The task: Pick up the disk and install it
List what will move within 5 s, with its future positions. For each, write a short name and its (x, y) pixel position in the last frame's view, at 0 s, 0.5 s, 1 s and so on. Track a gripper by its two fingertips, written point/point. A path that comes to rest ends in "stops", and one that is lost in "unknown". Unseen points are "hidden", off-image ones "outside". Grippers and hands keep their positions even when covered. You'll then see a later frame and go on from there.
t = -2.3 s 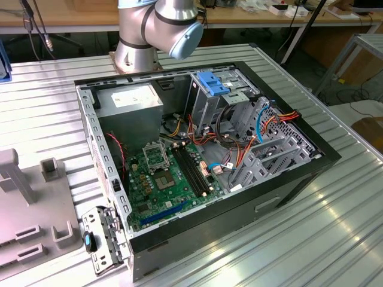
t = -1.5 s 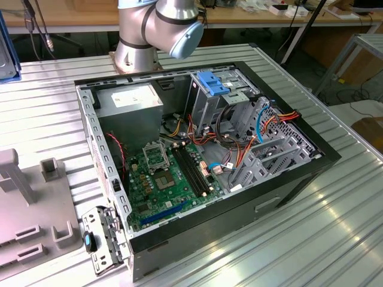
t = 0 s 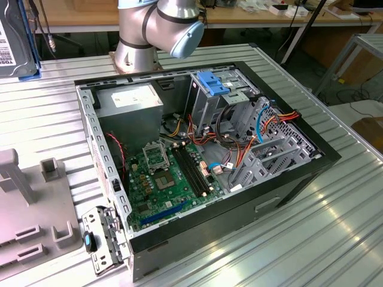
hard disk in blue caddy: (0, 24) (0, 23) (0, 23) (3, 22) (6, 22) (8, 22) (20, 21) (32, 20) (43, 20) (54, 19) (58, 19)

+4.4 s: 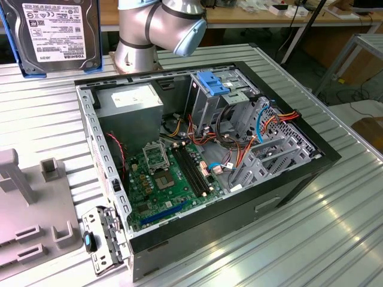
hard disk in blue caddy: (53, 19) (57, 19) (62, 19) (66, 19) (71, 19) (75, 18) (80, 18) (85, 18) (90, 18) (94, 18) (98, 18)

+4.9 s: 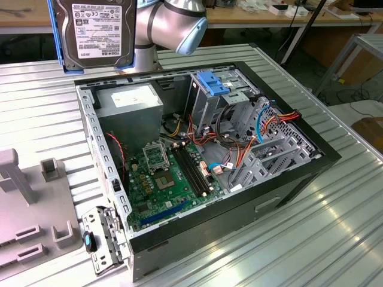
hard disk in blue caddy: (97, 18) (101, 18) (104, 18) (108, 17) (112, 17) (115, 17) (119, 17) (123, 17) (127, 17) (132, 17) (136, 17)

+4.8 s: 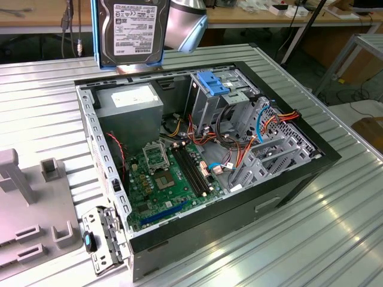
hard disk in blue caddy: (135, 17) (138, 17) (141, 17) (144, 17) (145, 17) (149, 16) (154, 16) (159, 16) (163, 16) (169, 16) (175, 17)

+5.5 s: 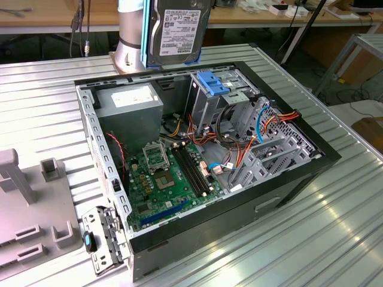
hard disk in blue caddy: (180, 19) (181, 21) (182, 22) (184, 24) (185, 25) (186, 26) (188, 29) (189, 30) (191, 33) (194, 35) (195, 37)
gripper: outside outside outside outside outside outside outside/(180, 1) outside/(181, 2) outside/(183, 5) outside/(186, 7) (178, 0)/(187, 9)

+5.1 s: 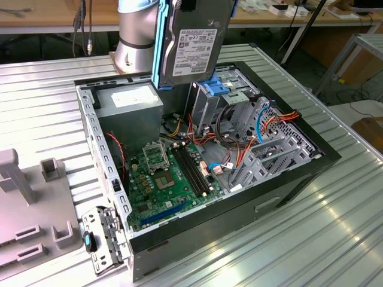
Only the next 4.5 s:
gripper: (178, 0)/(188, 10) (179, 1)/(188, 10) (180, 2)/(190, 11) (181, 3)/(190, 12) (181, 4)/(191, 13) stops

